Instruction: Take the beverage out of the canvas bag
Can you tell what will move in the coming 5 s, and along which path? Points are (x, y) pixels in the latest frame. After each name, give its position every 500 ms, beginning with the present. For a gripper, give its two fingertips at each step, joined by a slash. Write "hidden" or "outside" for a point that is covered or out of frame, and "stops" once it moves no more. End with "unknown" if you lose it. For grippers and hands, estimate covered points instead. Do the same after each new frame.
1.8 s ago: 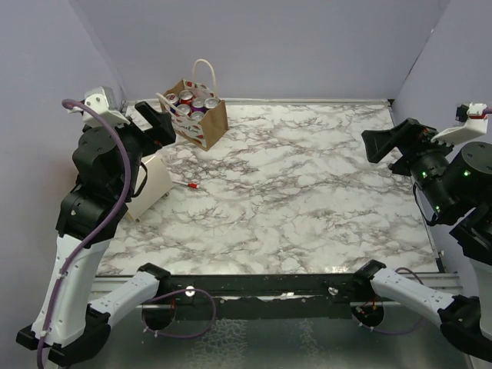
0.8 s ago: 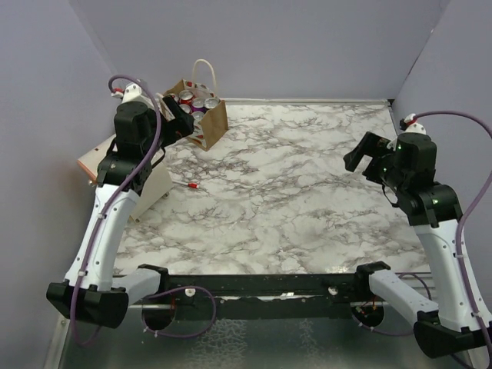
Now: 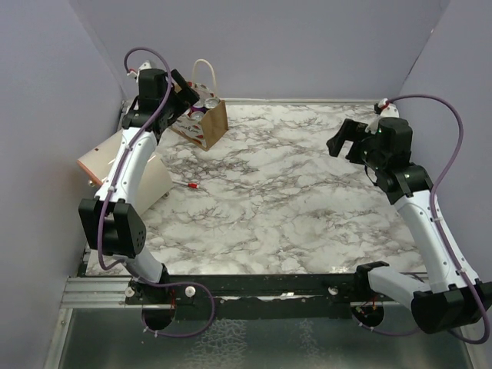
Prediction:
canvas bag with handles: (196, 116) (196, 116) (196, 116) (196, 116) (197, 116) (200, 120) (214, 131) (234, 146) (262, 173) (261, 195) (258, 201)
black and yellow can: (212, 112) (212, 112) (212, 112) (212, 112) (213, 112) (217, 112) hidden hidden (281, 176) (275, 197) (273, 204)
purple soda can: (198, 123) (198, 123) (198, 123) (198, 123) (199, 123) (201, 124) hidden hidden (268, 191) (258, 208) (254, 214)
purple soda can: (200, 110) (200, 110) (200, 110) (200, 110) (200, 110) (201, 111) hidden hidden (266, 171) (263, 188) (261, 194)
red cola can: hidden (185, 117) (185, 117) (185, 117) hidden hidden hidden hidden hidden (241, 199) (241, 199)
red cola can: hidden (188, 102) (188, 102) (188, 102) (188, 103) (188, 103) hidden hidden hidden (251, 180) (251, 180)
blue and silver can: hidden (175, 106) (175, 106) hidden hidden hidden hidden hidden hidden (234, 183) (234, 183)
robot's left gripper: (176, 111)/(196, 94) (150, 114)/(165, 91) (155, 117)/(165, 102) (168, 109)/(170, 107) (183, 114)/(184, 113) (204, 120)/(204, 119) (239, 129)/(239, 129) (264, 156)/(265, 156) (268, 189)/(269, 189) (242, 209)/(242, 209) (231, 212)/(232, 212)
robot's right gripper: (329, 142)/(357, 147) (333, 142)/(361, 147) (335, 142)/(364, 146) (335, 142)/(364, 147) (332, 143)/(361, 147) (329, 145)/(357, 149) (326, 147)/(353, 151) (323, 149)/(350, 153) (321, 159)/(347, 166) (319, 168)/(345, 176) (304, 148)/(328, 147)

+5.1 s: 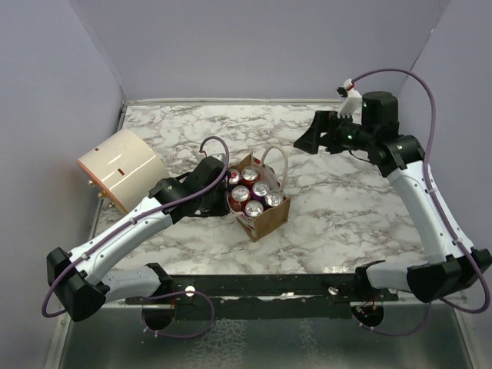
black and yellow can: (273, 204) (273, 204) (273, 204) (274, 205) (274, 206) hidden hidden hidden hidden (288, 194) (313, 197)
robot's right gripper: (294, 144)/(315, 142) (259, 162)/(275, 151) (252, 195)/(269, 181) (264, 203)/(282, 188) (267, 204)/(281, 193) (267, 207)/(281, 196) (266, 213)/(282, 201) (267, 212)/(281, 202) (268, 201)/(282, 191) (279, 185)/(296, 177) (314, 193)/(333, 188)

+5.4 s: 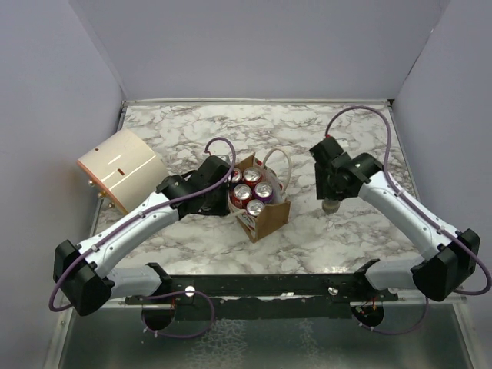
black and yellow can: (331, 199) (329, 181) stops
purple soda can: (254, 214) (254, 214) (254, 214) (254, 214) (254, 214) (254, 214) (254, 214) (254, 214) hidden hidden (259, 203)
robot's right gripper: (324, 195)/(342, 194) (324, 179)/(341, 180) (323, 178)/(340, 179) (318, 176)/(344, 176) (314, 176)/(337, 174) (258, 187)/(276, 175) (248, 200)/(267, 190) (246, 208)/(269, 201) (246, 214)/(268, 208) (249, 214)/(267, 209) (249, 202)/(268, 196)

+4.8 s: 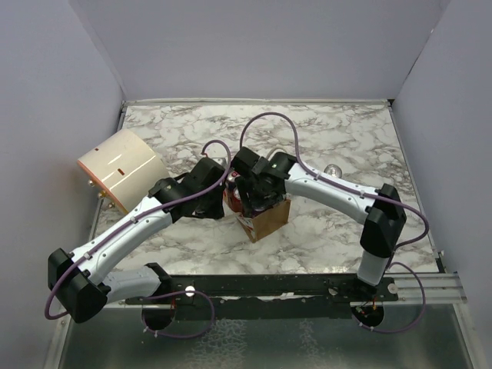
purple soda can: (258, 207) (262, 195) (295, 195) (327, 212) (348, 203) (356, 190) (352, 184) stops
robot's right gripper: (250, 209)/(268, 203) (255, 192)/(275, 185) (296, 190)/(318, 184) (316, 220)/(336, 219) (348, 196)/(366, 203) (350, 178)/(367, 186) (347, 178)/(364, 185) (346, 177)/(365, 184) (349, 165)/(373, 173) (336, 153)/(358, 157) (270, 196)/(285, 181)

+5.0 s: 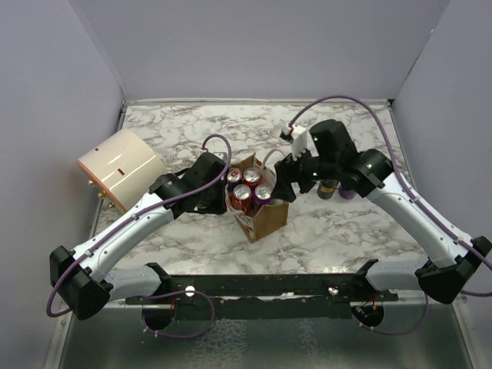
purple soda can: (263, 198) (263, 198) (263, 198) (263, 198) hidden hidden (256, 181) (255, 159) (292, 135) hidden hidden
robot's right gripper: (273, 194)/(287, 180) (253, 196)/(271, 181) (254, 200)/(273, 185) (256, 205)/(273, 190) (257, 206)/(271, 193) (258, 198)/(273, 185) (254, 185)/(270, 172) (254, 163)/(272, 151) (295, 138)/(319, 131) (347, 127)/(372, 129) (379, 140)/(399, 150)

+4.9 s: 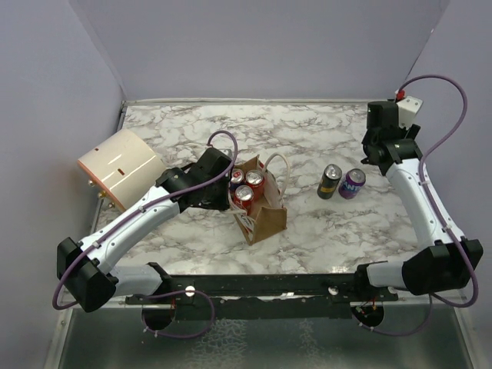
purple soda can: hidden (381, 159) (387, 172) (382, 181) (380, 184) stops
robot's right gripper: (380, 138)/(400, 148) (376, 153)/(392, 164) (383, 166)/(396, 181) (379, 176)/(390, 190) (376, 179)/(388, 194) (372, 174)/(389, 195) (372, 143)/(392, 164) (311, 129)/(330, 134) (243, 182)/(259, 173) (240, 192)/(261, 185) (235, 203)/(258, 195)

